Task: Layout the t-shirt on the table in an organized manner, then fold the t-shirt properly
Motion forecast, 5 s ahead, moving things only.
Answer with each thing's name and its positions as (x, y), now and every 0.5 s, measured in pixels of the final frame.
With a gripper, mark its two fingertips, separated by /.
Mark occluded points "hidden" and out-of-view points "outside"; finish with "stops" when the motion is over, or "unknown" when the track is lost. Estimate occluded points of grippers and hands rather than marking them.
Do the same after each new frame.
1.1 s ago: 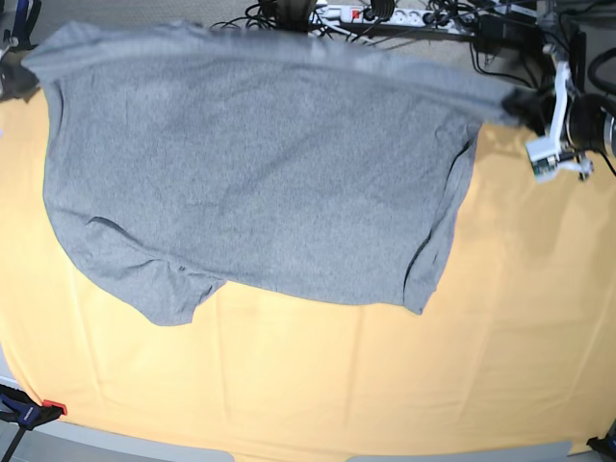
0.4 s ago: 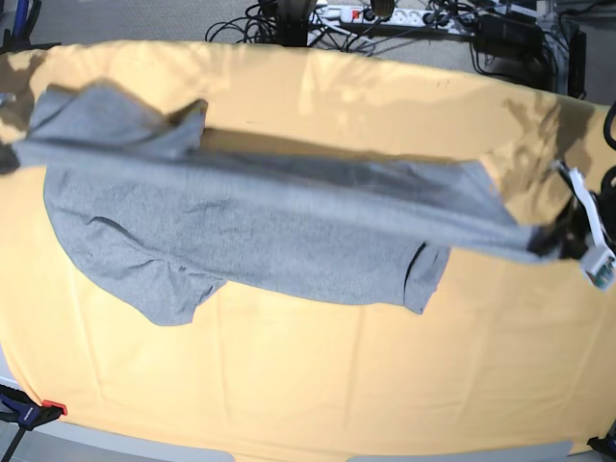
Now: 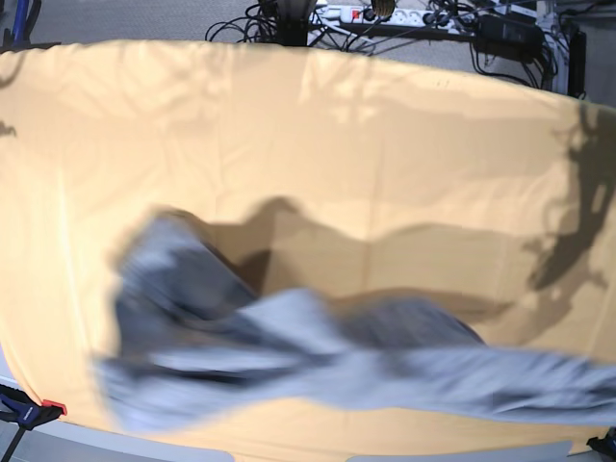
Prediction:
grey t-shirt: (308, 346) (430, 310) (424, 304) (425, 298) stops
robot's left gripper: outside (597, 351)/(595, 350) (609, 346)/(573, 324) (565, 300)/(565, 299) (534, 226)/(533, 226) (479, 101)/(478, 101) outside outside outside outside (416, 13)/(416, 13)
robot's right gripper: outside outside outside outside (29, 198)/(28, 199) (61, 99)/(60, 100) (75, 19)/(74, 20) outside outside outside (193, 0)/(192, 0)

